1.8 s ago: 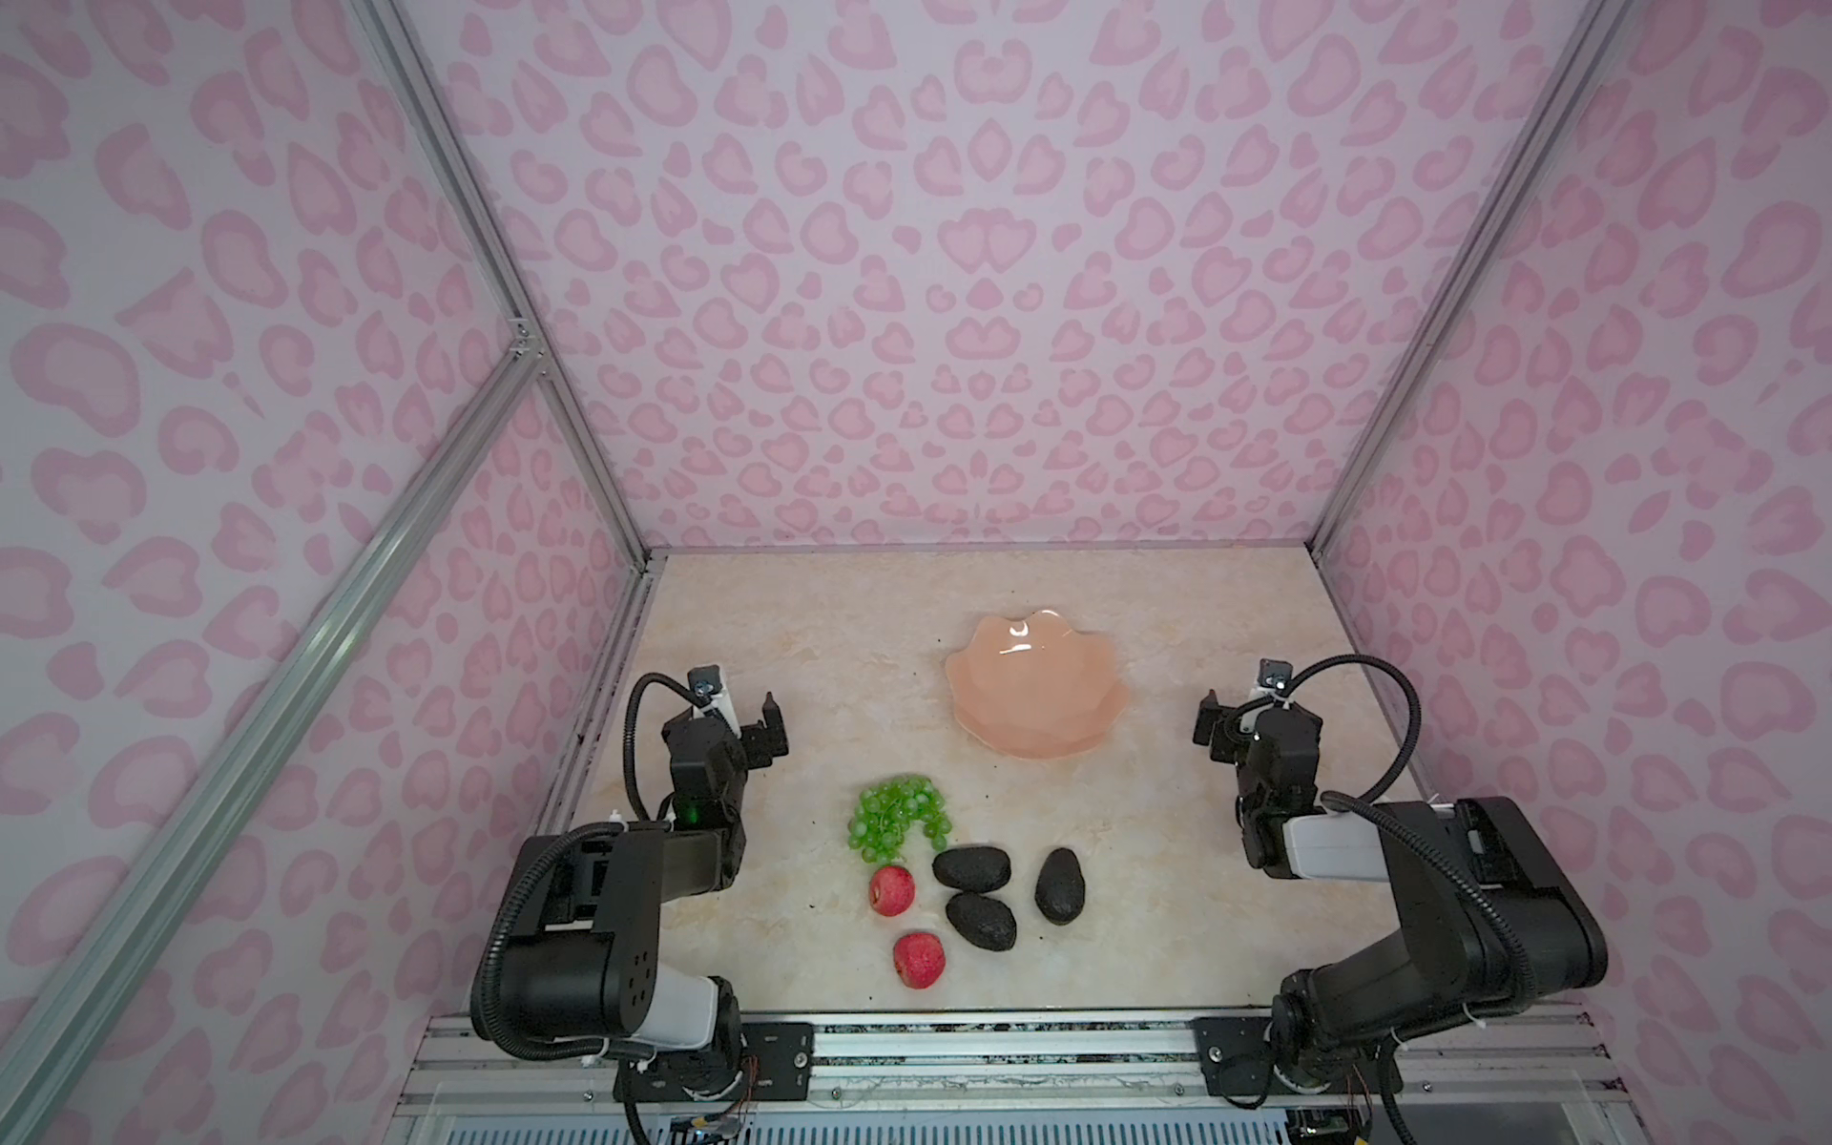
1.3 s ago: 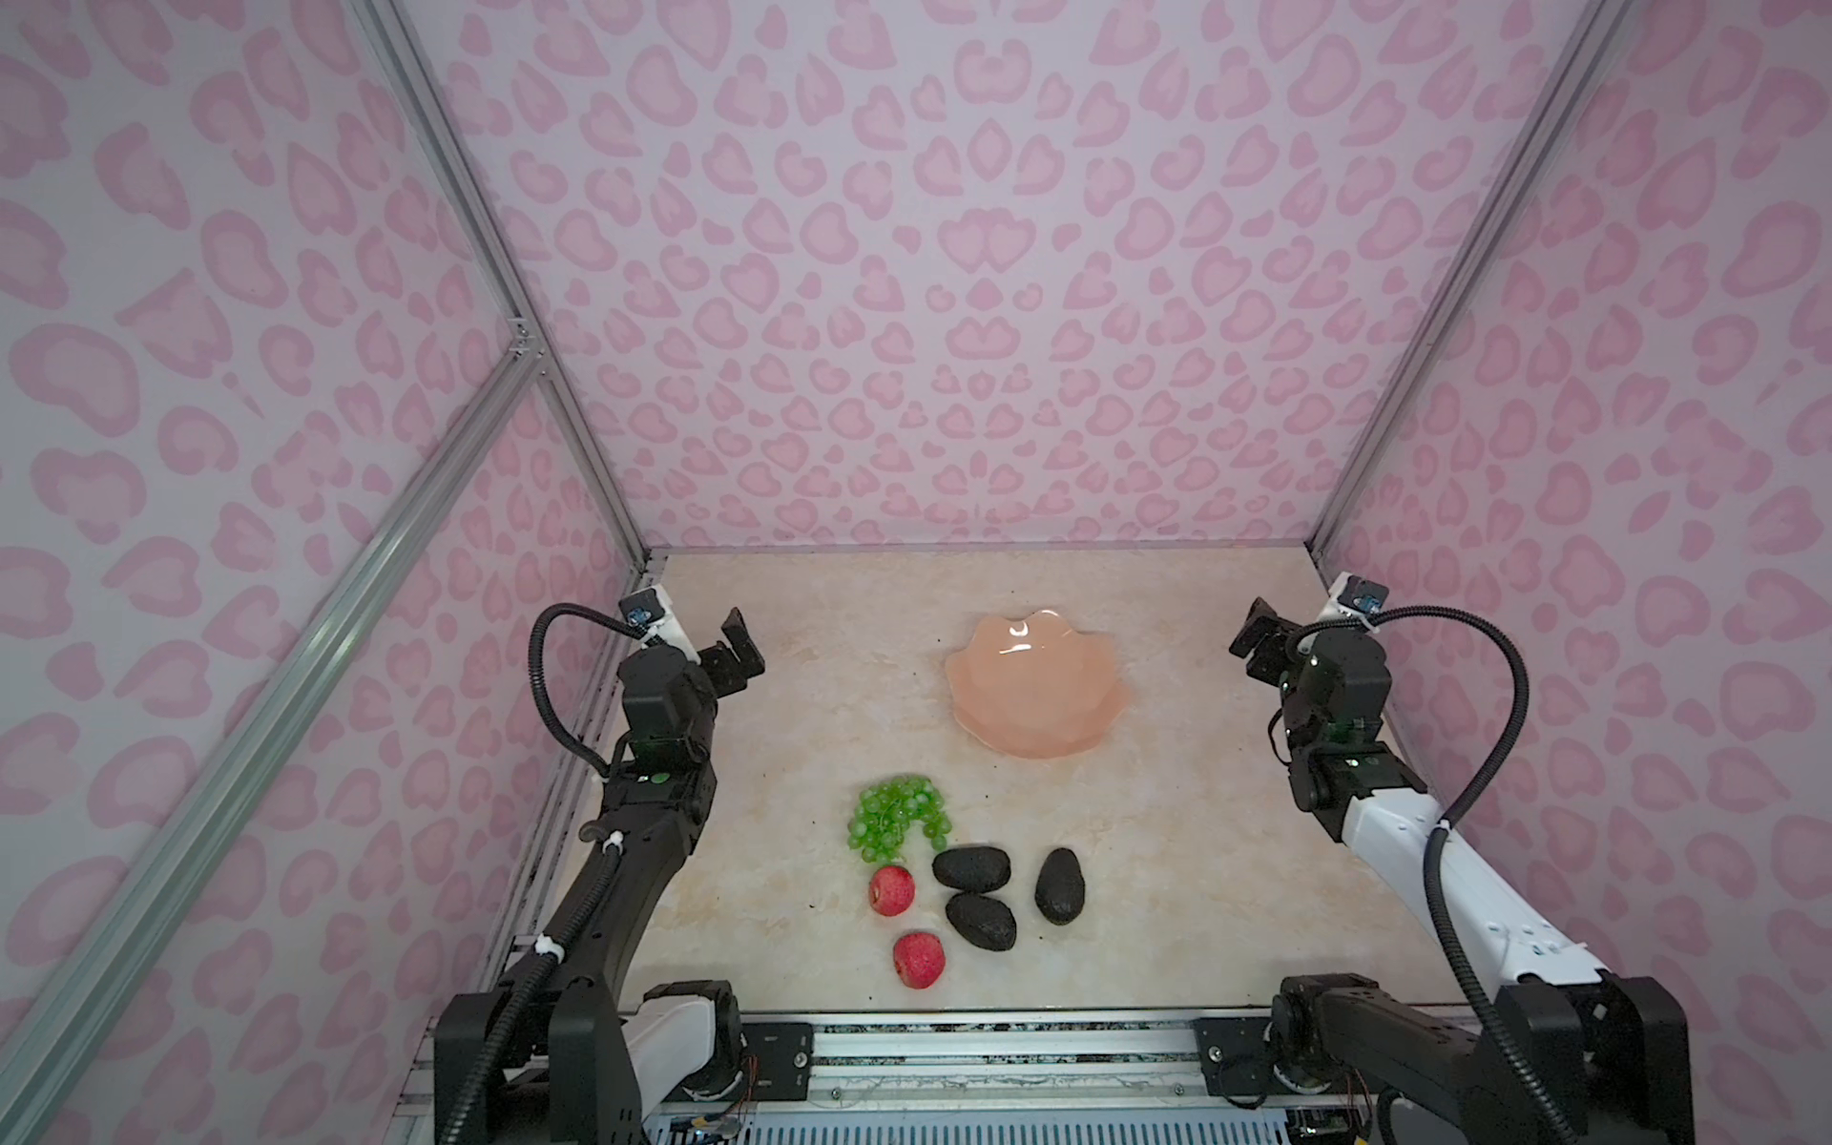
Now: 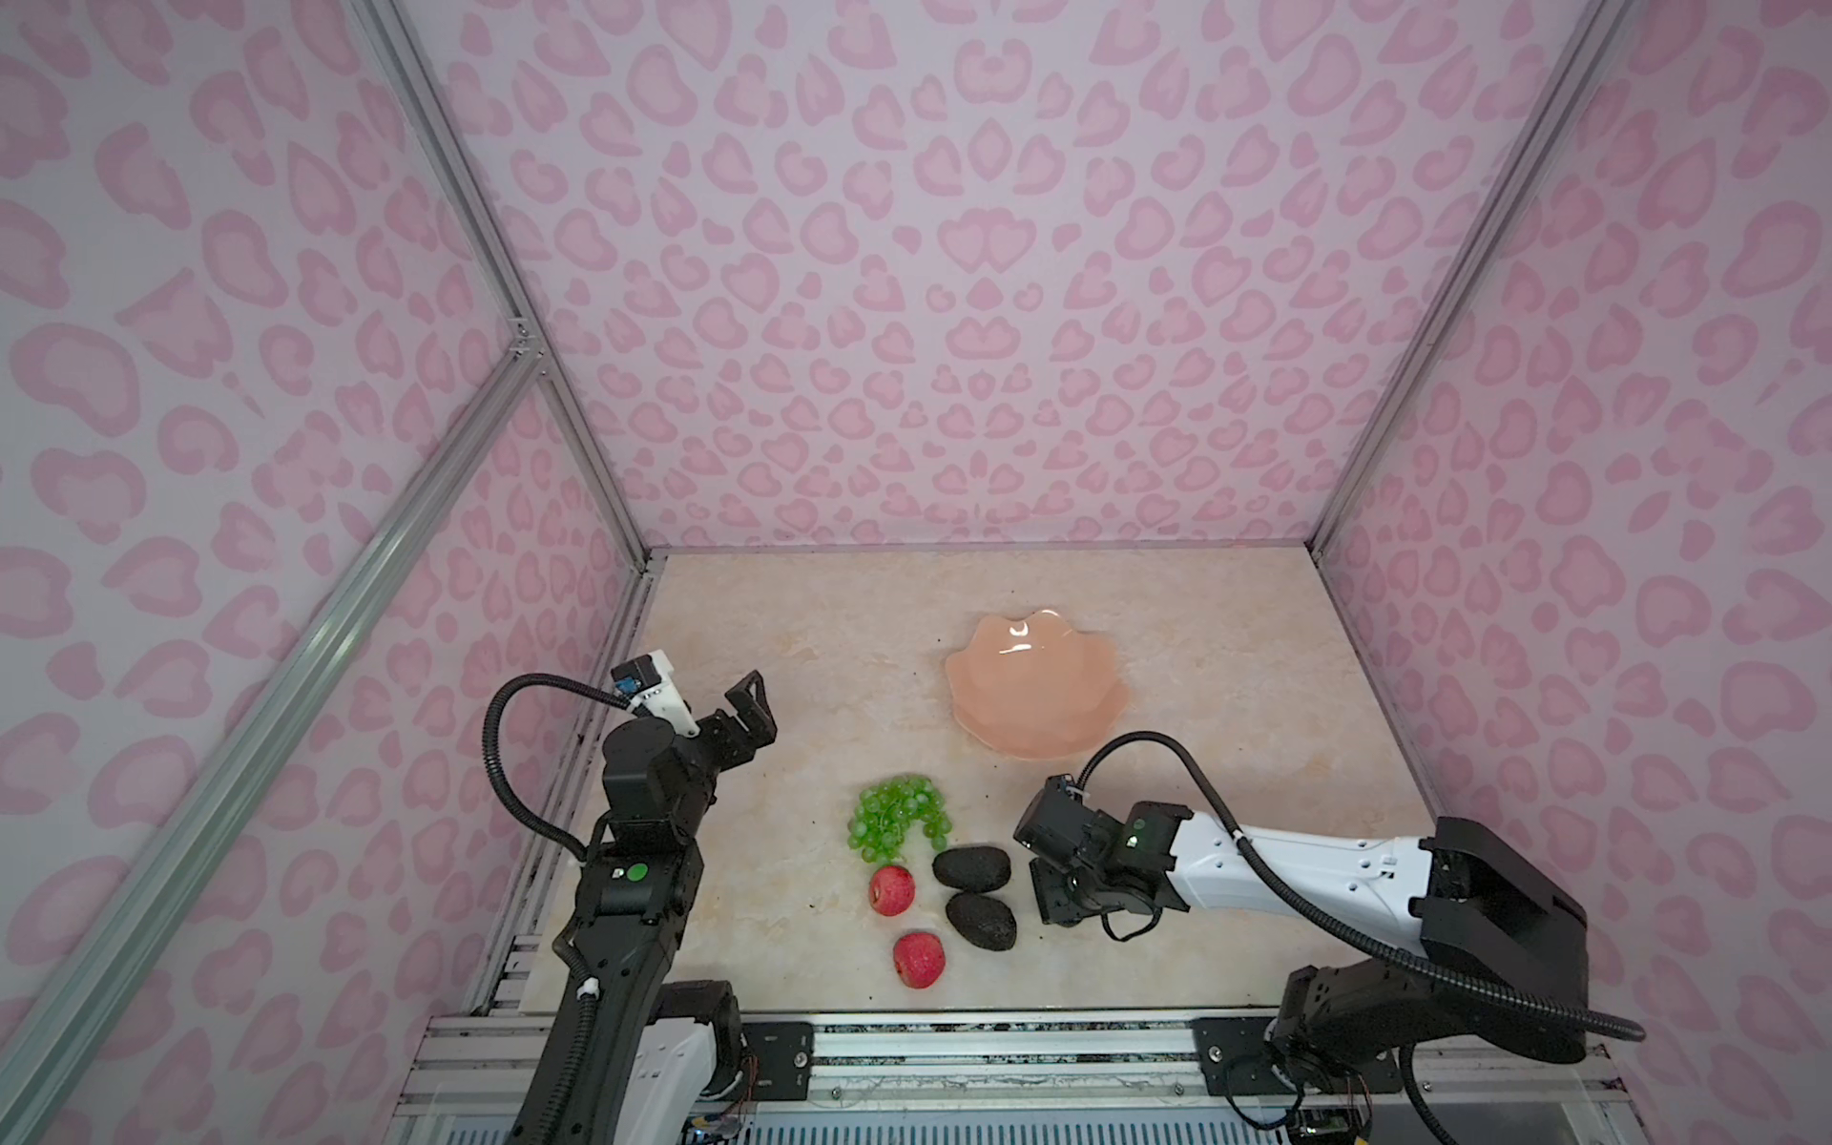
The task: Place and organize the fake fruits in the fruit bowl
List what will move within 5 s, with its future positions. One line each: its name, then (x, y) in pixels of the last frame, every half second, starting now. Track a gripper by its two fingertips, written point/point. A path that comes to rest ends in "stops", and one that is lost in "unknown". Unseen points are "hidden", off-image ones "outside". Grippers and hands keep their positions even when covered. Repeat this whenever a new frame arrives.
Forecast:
dark avocado: (1059, 885) (1094, 778) (1075, 700) (1036, 693) hidden hidden (1016, 690) (1016, 690) (1016, 690) hidden hidden
red round fruit: (890, 890) (890, 890) (890, 890) (890, 890) (890, 890) (890, 890) (890, 890) (916, 824) (960, 746) (1036, 696) (1049, 696)
robot's left gripper: (688, 703)/(757, 676) (706, 723)/(771, 698) (740, 764)/(800, 743) (782, 816)/(839, 796) (835, 864)/(897, 855) (842, 867)/(906, 859) (866, 875)/(908, 872) (881, 832)/(916, 831) (952, 710)/(986, 715) (1031, 681)/(1060, 687) (1042, 679)/(1081, 686)
robot's right gripper: (1041, 894)/(1086, 885) (1069, 802)/(1101, 800) (1060, 691)/(1091, 690) (1025, 698)/(1053, 694) (1039, 642)/(1087, 641) (1040, 648)/(1086, 649) (1050, 650)/(1101, 651) (1062, 649)/(1116, 652) (1100, 668)/(1157, 674) (1130, 703)/(1190, 712) (1131, 707)/(1192, 715)

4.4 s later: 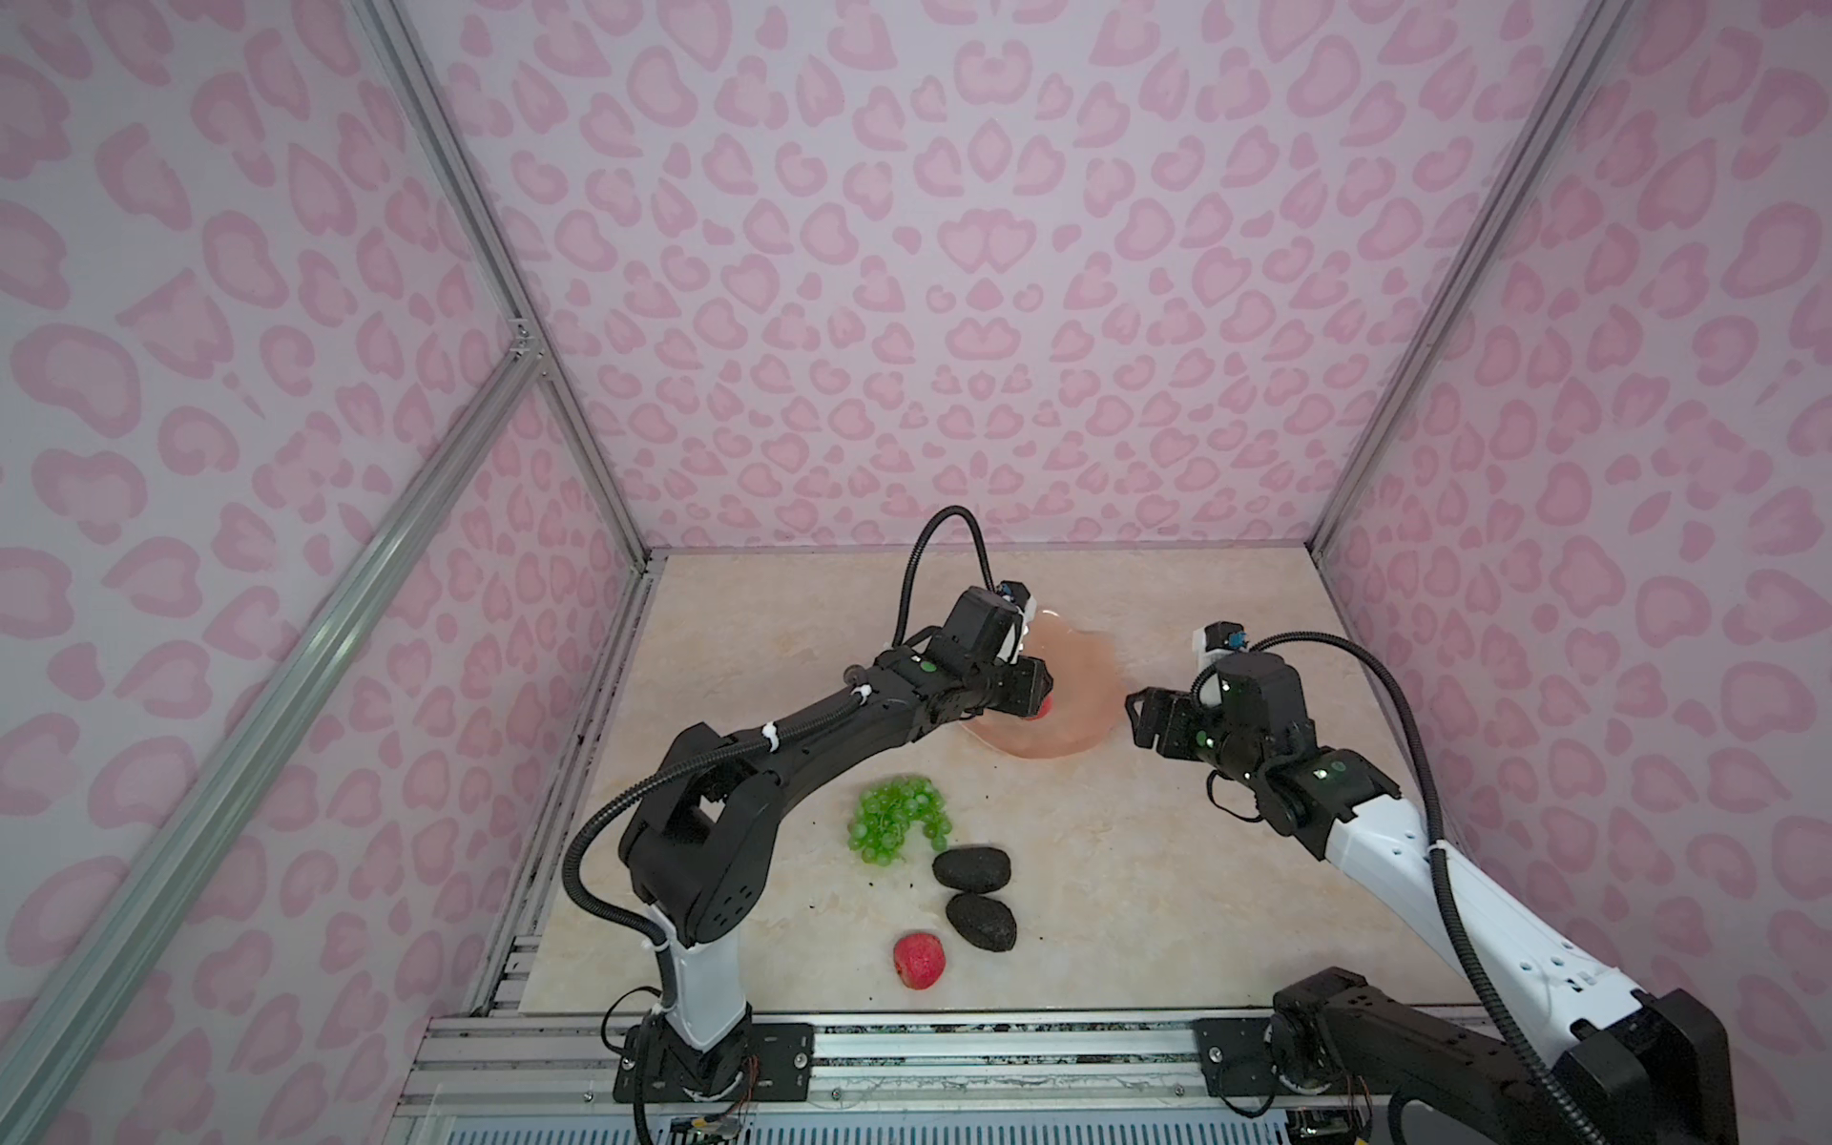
dark avocado: (970, 867) (970, 867) (970, 867) (970, 867) (970, 865) (996, 810) (1064, 697) (1067, 653) (1053, 658) (1051, 673) (1050, 676)
robot's left gripper: (1023, 678)/(1052, 684) (1042, 680)/(1078, 687) (1036, 673)/(1079, 679) (845, 616)/(908, 608) (749, 686)/(820, 665) (746, 693)/(817, 671) (750, 696)/(820, 674) (763, 735)/(830, 719) (778, 756)/(843, 743) (812, 811)/(868, 796) (872, 897)/(930, 896)
robot's right gripper: (1128, 700)/(1188, 709) (1130, 707)/(1191, 716) (1103, 729)/(1162, 722) (964, 863)/(1003, 812) (959, 882)/(991, 836) (983, 837)/(1000, 818) (1077, 673)/(1106, 665) (1054, 646)/(1081, 636) (1042, 654)/(1073, 640) (1041, 631)/(1084, 616) (1045, 639)/(1104, 627)

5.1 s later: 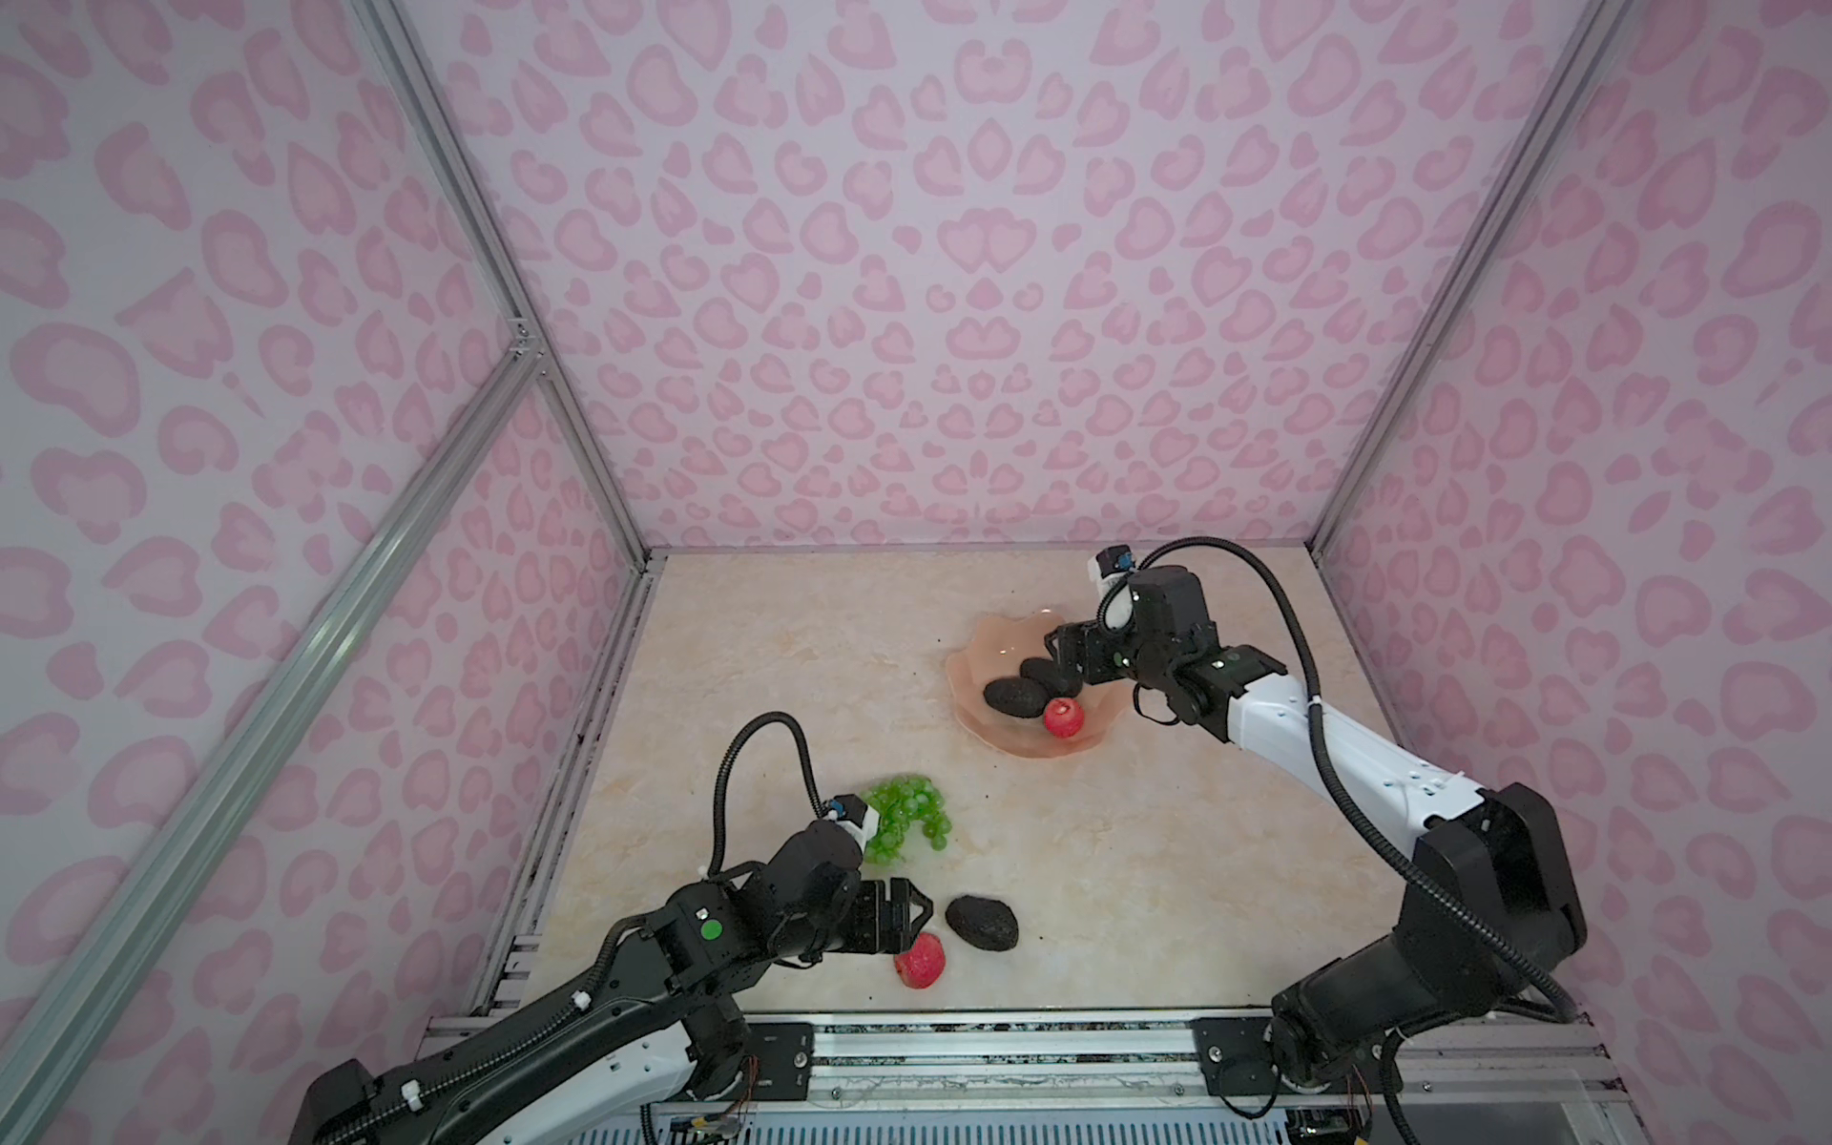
red round fruit: (919, 959) (919, 959) (937, 869) (955, 780) (1011, 713) (1030, 704) (1025, 713) (1019, 724) stops
robot's left gripper: (872, 909)/(931, 910) (881, 942)/(940, 948) (898, 943)/(931, 948) (919, 805)/(954, 812) (996, 700)/(1027, 710) (1022, 693)/(1052, 702) (1020, 697)/(1057, 706) (1014, 695)/(1053, 704) (904, 637)/(953, 638) (773, 671)/(837, 655) (751, 681)/(816, 659)
robot's right gripper: (1048, 640)/(1108, 629) (1056, 659)/(1118, 649) (1060, 662)/(1123, 654) (1079, 661)/(1142, 657) (1115, 689)/(1182, 686) (1114, 704)/(1180, 703) (1111, 706)/(1177, 705) (1110, 700)/(1174, 697) (991, 854)/(1038, 801) (967, 957)/(993, 892) (973, 934)/(985, 903)

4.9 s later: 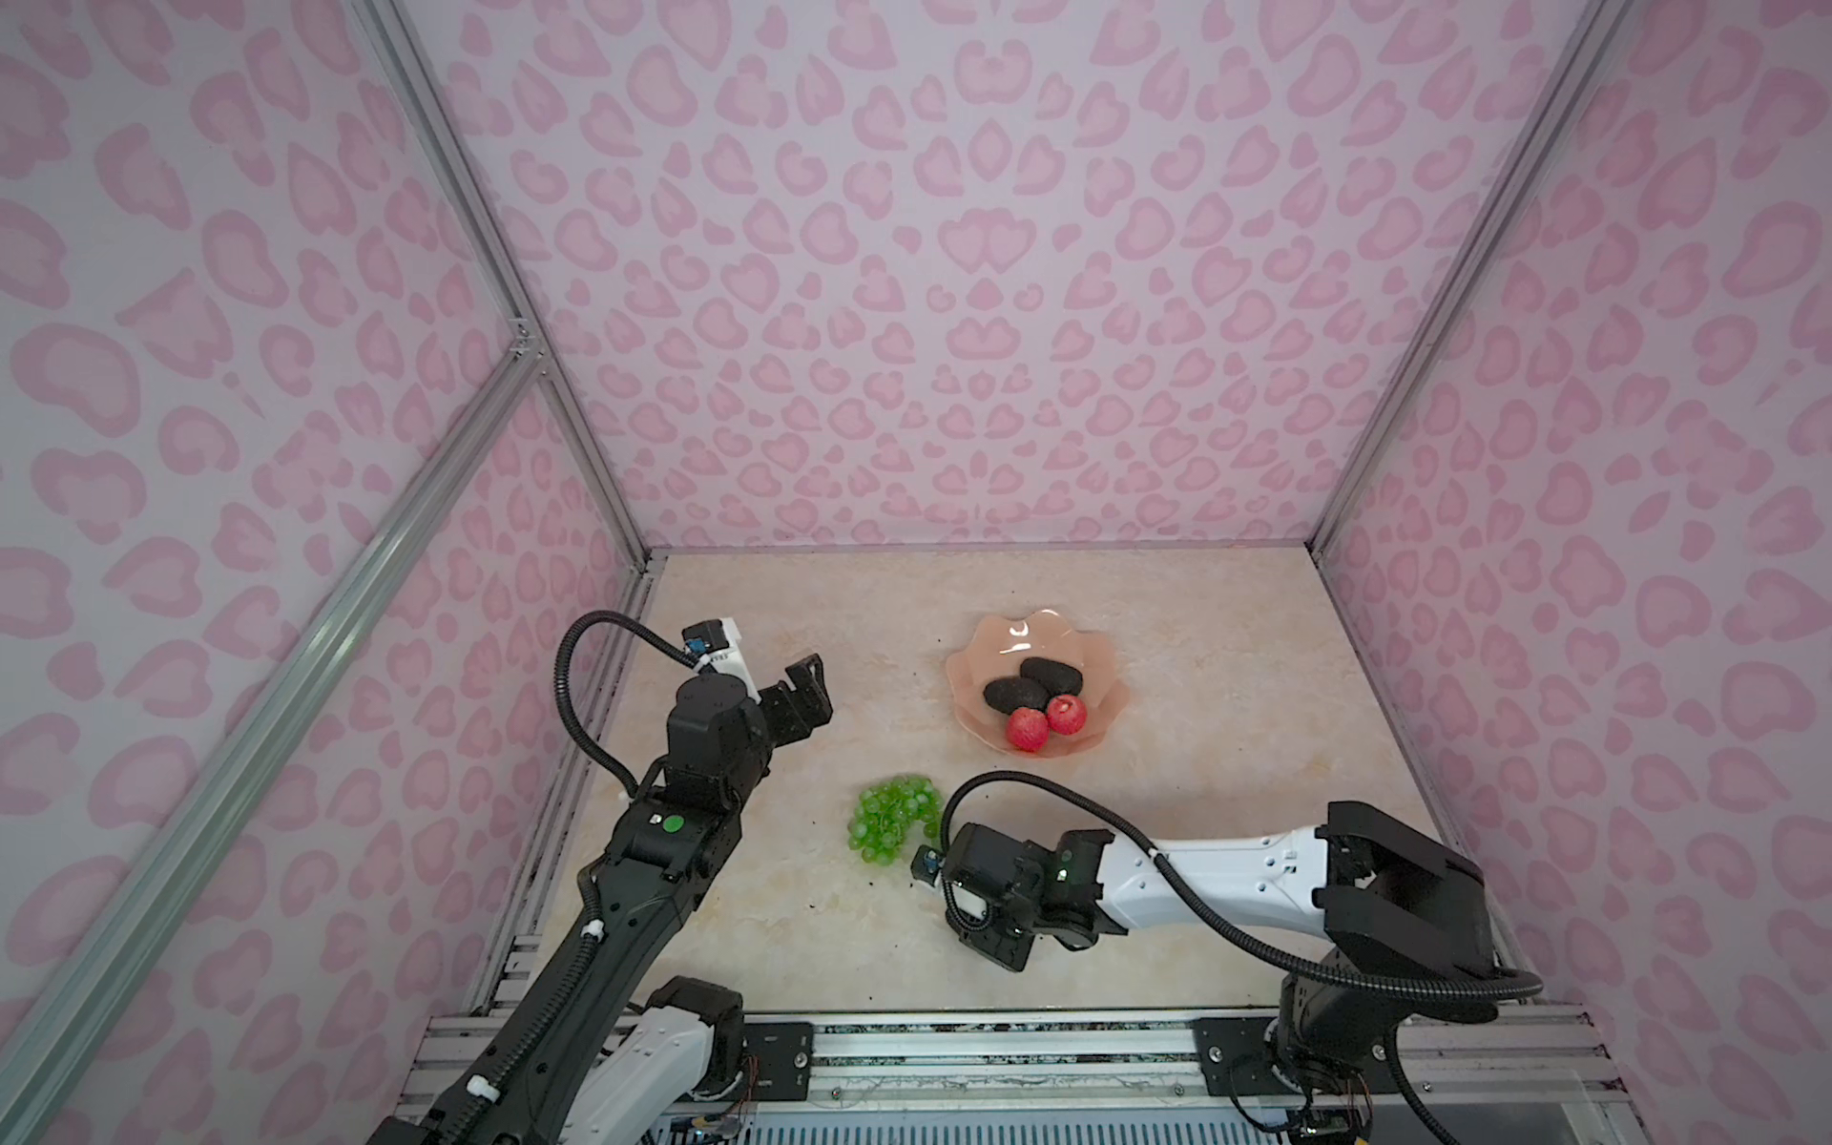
dark avocado: (982, 922) (1002, 819) (1078, 714) (1101, 676) stops
green grape bunch: (899, 816) (899, 816) (899, 816) (899, 816) (899, 816) (899, 816) (899, 816) (899, 815) (913, 793) (983, 705) (1026, 658)
robot's left gripper: (752, 680)/(817, 659) (746, 691)/(811, 668) (749, 697)/(813, 676) (768, 728)/(829, 709) (769, 730)/(829, 711) (757, 725)/(819, 705) (745, 730)/(809, 709) stops
robot's right gripper: (972, 941)/(988, 903) (994, 831)/(1014, 809) (1105, 675)/(1134, 672) (1092, 676)/(1119, 673) (1076, 668)/(1116, 665) (984, 743)/(1031, 702) (902, 837)/(921, 772) (887, 824)/(905, 769) (891, 798)/(894, 789) (949, 690)/(952, 687) (1045, 659)/(1053, 656)

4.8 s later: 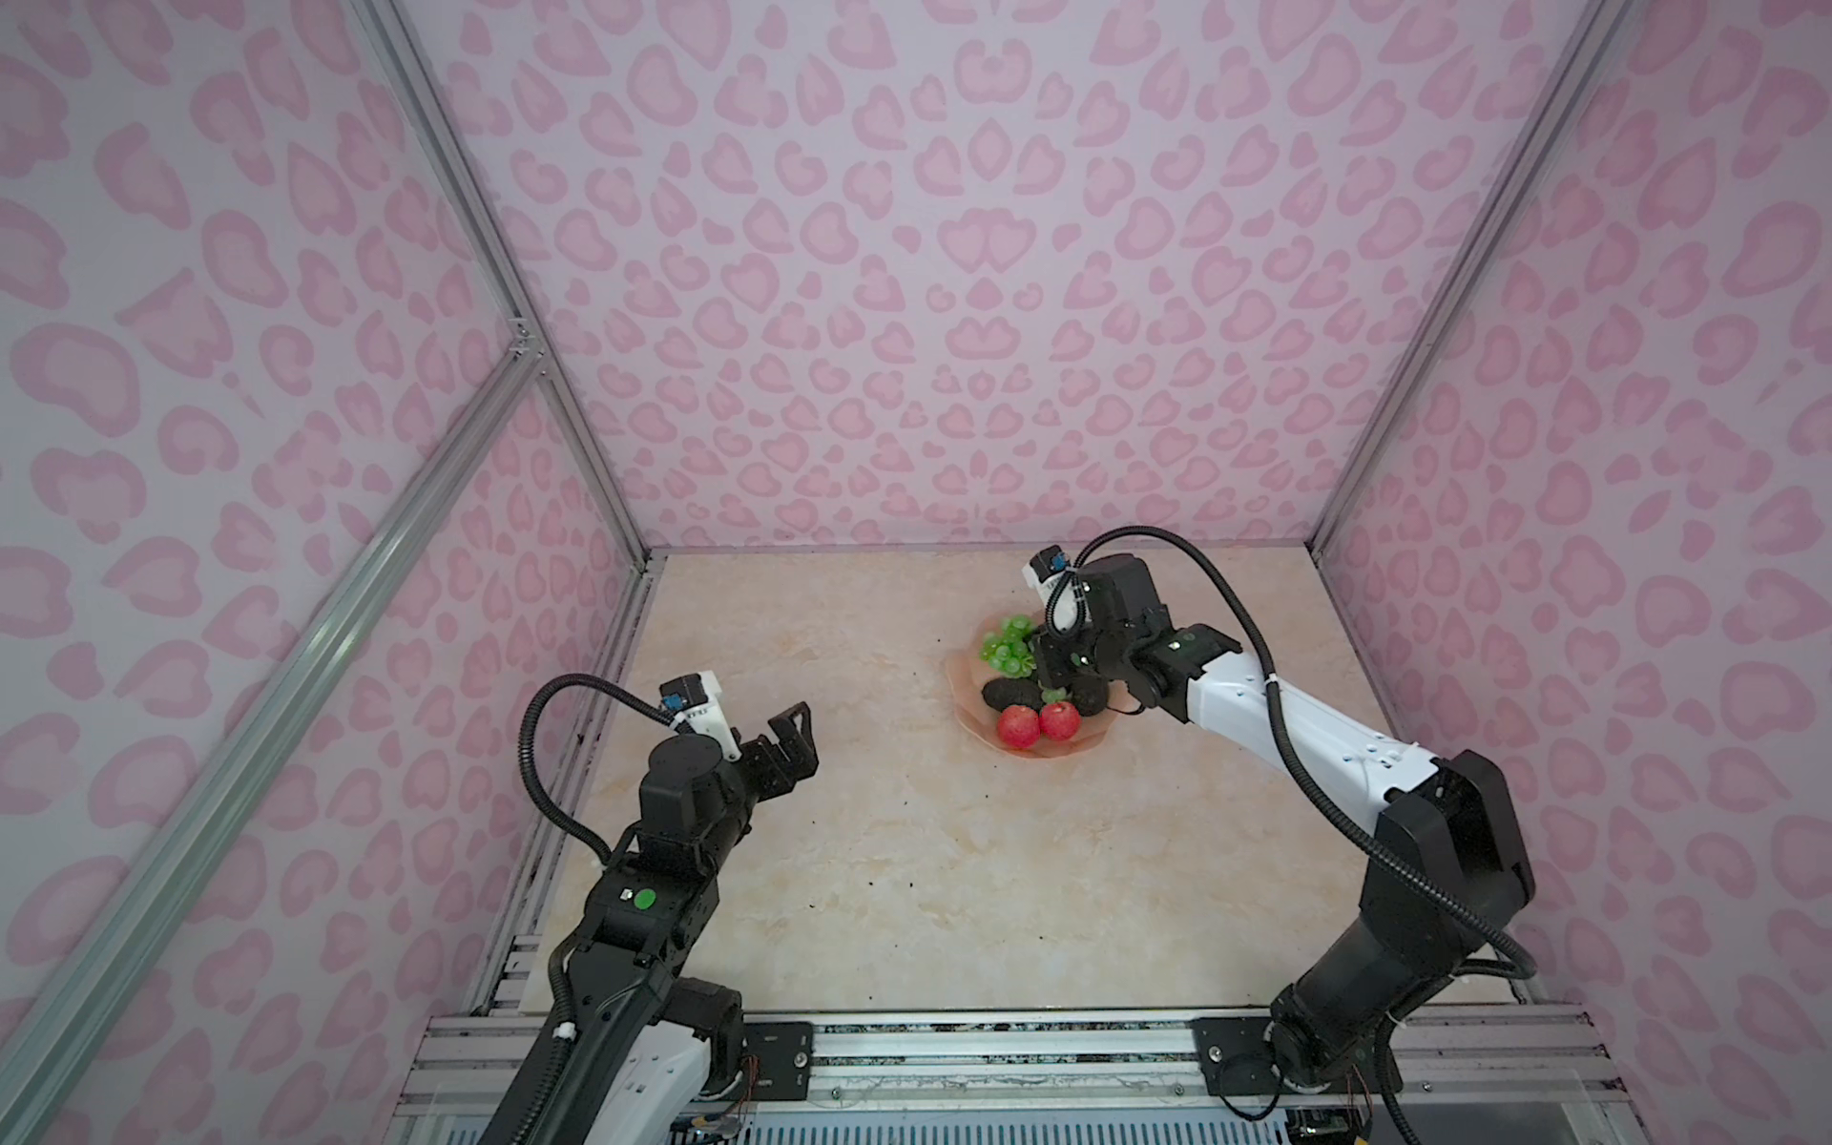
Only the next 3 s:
green grape bunch: (1025, 653) (1028, 667) (1031, 681) (1036, 691) (1044, 694) stops
robot's left gripper: (739, 730)/(805, 707) (740, 721)/(807, 698) (739, 720)/(807, 697) (741, 715)/(807, 693) (745, 714)/(812, 693) (732, 709)/(804, 689) (671, 730)/(745, 706)
robot's right gripper: (1025, 642)/(1029, 640) (1039, 661)/(1065, 654) (1020, 663)/(1076, 649) (1007, 663)/(1054, 647) (998, 647)/(1034, 626) (1022, 608)/(1064, 586) (1202, 648)/(1282, 659)

